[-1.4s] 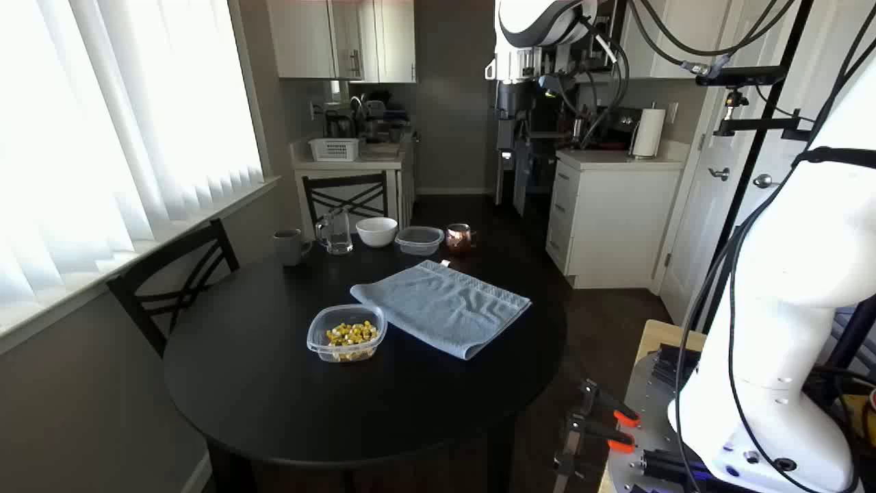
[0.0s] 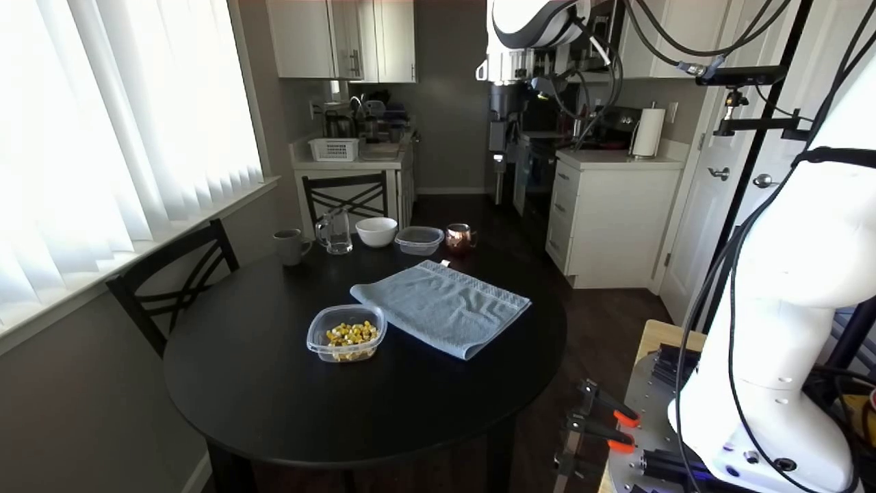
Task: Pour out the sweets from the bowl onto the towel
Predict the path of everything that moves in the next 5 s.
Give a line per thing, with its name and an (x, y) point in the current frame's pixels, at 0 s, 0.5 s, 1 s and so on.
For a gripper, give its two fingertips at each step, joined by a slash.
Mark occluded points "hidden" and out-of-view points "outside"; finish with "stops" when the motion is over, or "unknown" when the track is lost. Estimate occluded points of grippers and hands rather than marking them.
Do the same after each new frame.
clear plastic bowl: (346, 333) (346, 333) (346, 333) (346, 333) (346, 333) (346, 333) (346, 333) (346, 333) (346, 333) (344, 315) (342, 294)
gold-wrapped sweets: (352, 337) (352, 337) (352, 337) (352, 337) (352, 337) (352, 337) (352, 337) (352, 337) (352, 337) (349, 321) (347, 302)
gripper: (510, 163)/(499, 173) (422, 213)/(403, 227) (368, 262)/(339, 275) (337, 275)/(298, 283) (323, 297)/(280, 301) (331, 304)/(291, 304) (341, 306)/(305, 304) (336, 330)/(301, 329) (325, 336)/(307, 335) (320, 329)/(315, 329) (313, 291)/(310, 290)

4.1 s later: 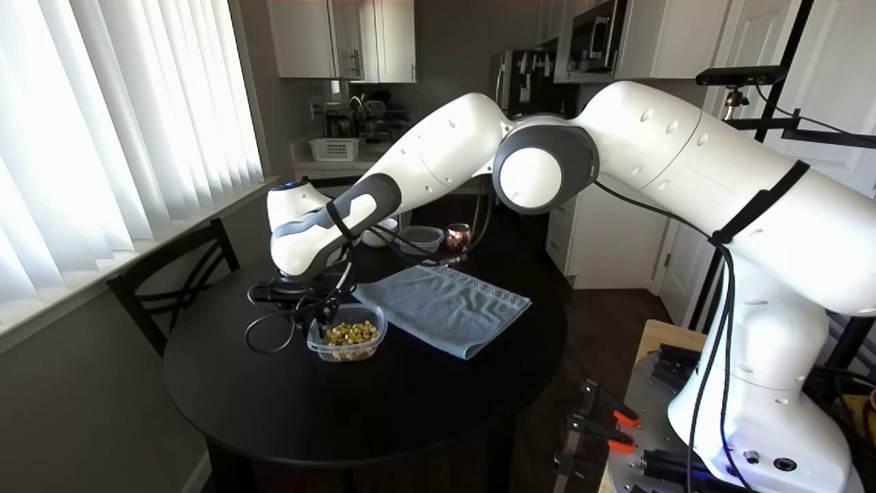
clear plastic bowl: (346, 333) (344, 312) (342, 292) (341, 272) (361, 257) (381, 253) (395, 251) (406, 248) hidden hidden hidden
gold-wrapped sweets: (352, 337) (349, 318) (346, 300) (345, 281) (364, 266) (383, 261) (398, 261) (413, 263) (419, 272) (422, 284) (426, 296)
gripper: (323, 335)/(308, 335) (319, 328)/(315, 327) (313, 283)/(310, 282) (324, 251)/(322, 249) (347, 233)/(345, 231) (368, 232)/(367, 230) (390, 220)/(389, 219) (389, 218)/(388, 216) (412, 228)/(410, 226) (413, 225)/(411, 223) (408, 209)/(406, 208)

